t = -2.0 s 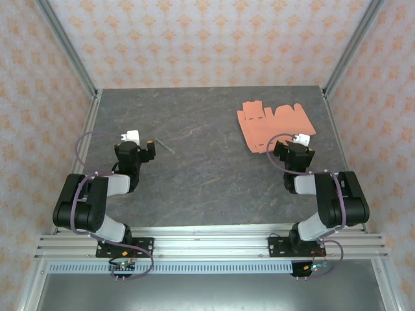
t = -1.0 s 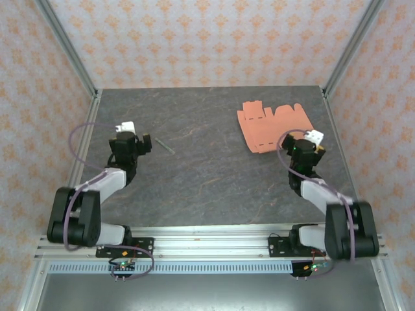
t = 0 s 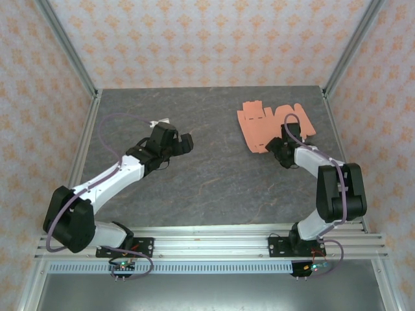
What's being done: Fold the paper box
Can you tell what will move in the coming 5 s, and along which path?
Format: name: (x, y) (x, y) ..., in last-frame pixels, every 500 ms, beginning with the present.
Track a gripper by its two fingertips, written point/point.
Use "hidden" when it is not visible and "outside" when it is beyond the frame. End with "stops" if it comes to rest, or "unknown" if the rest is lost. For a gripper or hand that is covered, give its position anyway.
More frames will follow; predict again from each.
orange paper box blank: (272, 126) (263, 121) (243, 126) (240, 125) (238, 125) (239, 125) (238, 126) (222, 112) (206, 101) (200, 123) (198, 128)
robot's left gripper: (166, 145)/(187, 140) (178, 148)/(195, 144) (198, 142)/(213, 135) (204, 143)/(218, 133) (212, 138)/(218, 132) (212, 133)/(215, 130) (215, 130)/(215, 130) (196, 111)/(196, 111) (186, 90)/(186, 90) (185, 111)/(185, 111) (185, 113)/(185, 113)
robot's right gripper: (272, 148)/(283, 159) (274, 145)/(274, 145) (253, 148)/(253, 148) (249, 146)/(249, 146) (247, 145)/(247, 145) (248, 145)/(248, 145) (247, 145)/(247, 145) (254, 130)/(259, 141) (240, 98)/(256, 96) (231, 105)/(243, 89) (223, 118)/(229, 99)

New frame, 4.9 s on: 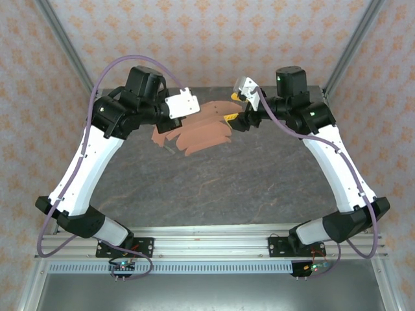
orange paper box blank: (198, 126) (196, 133) (196, 137) (200, 134) (204, 132) (207, 129) (210, 127) (210, 130) (211, 130) (213, 136) (211, 138)
robot's left gripper: (185, 111)/(185, 111) (191, 115)/(191, 115) (192, 117)/(192, 117) (191, 118)/(191, 118) (177, 92)/(186, 107) (159, 126)/(174, 131) (164, 131)/(181, 135) (171, 126)/(185, 131) (184, 132)/(186, 133) (188, 139)/(189, 140) (188, 141)/(188, 141)
robot's right gripper: (225, 118)/(232, 99) (216, 123)/(218, 109) (214, 119)/(215, 114) (215, 117)/(215, 117) (224, 117)/(224, 117) (235, 111)/(235, 111) (241, 113)/(241, 113) (244, 115)/(244, 115) (243, 112)/(243, 112) (248, 119)/(248, 119) (244, 122)/(244, 122)

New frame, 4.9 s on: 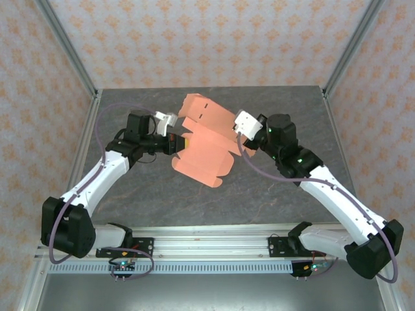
orange paper box blank: (212, 139) (209, 137) (216, 141) (217, 143) (217, 143) (217, 143) (218, 144) (219, 147) (222, 156) (225, 161) (224, 160)
robot's left gripper: (188, 142)/(188, 142) (188, 139)/(188, 139) (188, 143)/(189, 144) (190, 148)/(190, 148) (189, 147)/(190, 147) (189, 147)/(189, 147) (190, 148)/(191, 148) (193, 146)/(194, 146) (191, 152)/(196, 152) (204, 153)/(209, 153) (224, 161)/(225, 161)
robot's right gripper: (244, 121)/(244, 121) (244, 122)/(244, 122) (242, 117)/(245, 113) (241, 125)/(248, 116) (240, 122)/(251, 108) (237, 122)/(241, 116) (240, 121)/(240, 120) (241, 120)/(242, 120) (243, 142)/(243, 142) stops

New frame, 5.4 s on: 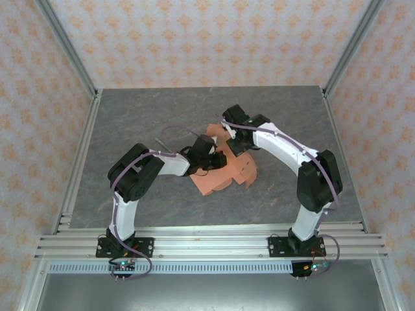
robot's left gripper: (226, 161)/(226, 161) (226, 161)/(226, 161) (221, 160)/(225, 159) (210, 162)/(215, 160) (210, 166)/(212, 165) (211, 164)/(214, 164) (211, 164)/(214, 163) (198, 163)/(203, 162) (185, 152)/(192, 150) (187, 154)/(196, 155) (198, 148)/(205, 150)
robot's right gripper: (240, 146)/(240, 146) (236, 147)/(236, 147) (239, 142)/(239, 142) (238, 139)/(238, 139) (236, 140)/(236, 140) (235, 139)/(235, 139) (233, 137)/(233, 137) (230, 138)/(230, 138) (233, 135)/(233, 135) (238, 135)/(238, 135) (237, 140)/(237, 140)

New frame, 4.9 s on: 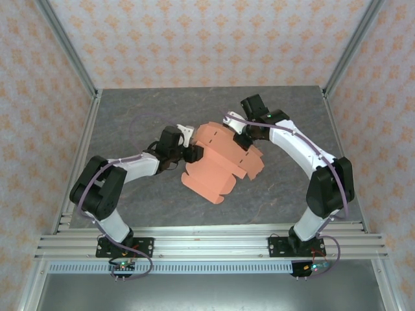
robot's left gripper: (195, 148)/(203, 150) (204, 150)/(208, 152) (204, 151)/(206, 152) (206, 151)/(208, 153) (210, 154)/(211, 156) (208, 152)/(212, 157) (200, 145)/(207, 152) (209, 148)/(212, 152) (195, 144)/(200, 148) (204, 128)/(209, 132) (205, 121)/(211, 126)

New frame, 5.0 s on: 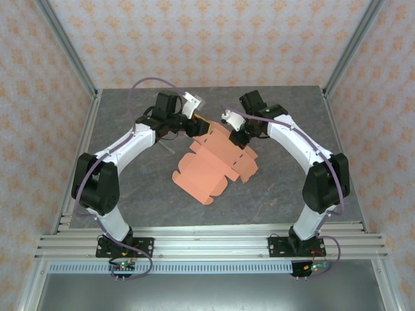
orange paper box blank: (215, 161) (214, 162) (215, 161) (219, 159) (225, 158) (227, 158) (228, 157) (232, 157) (233, 158) stops
robot's left gripper: (205, 122)/(211, 126) (212, 125)/(215, 128) (214, 129)/(218, 133) (202, 136)/(208, 141) (174, 153)/(184, 155) (163, 155)/(174, 155) (166, 151)/(179, 150) (183, 134)/(194, 137) (196, 140)/(205, 144) (201, 141)/(209, 145) (204, 141)/(211, 145)
robot's right gripper: (232, 140)/(232, 140) (231, 138)/(231, 138) (231, 140)/(231, 140) (239, 136)/(239, 136) (238, 136)/(238, 136) (237, 132)/(237, 132) (236, 131)/(236, 131) (237, 130)/(237, 130) (236, 132)/(236, 132) (235, 130)/(235, 130) (237, 128)/(237, 128)

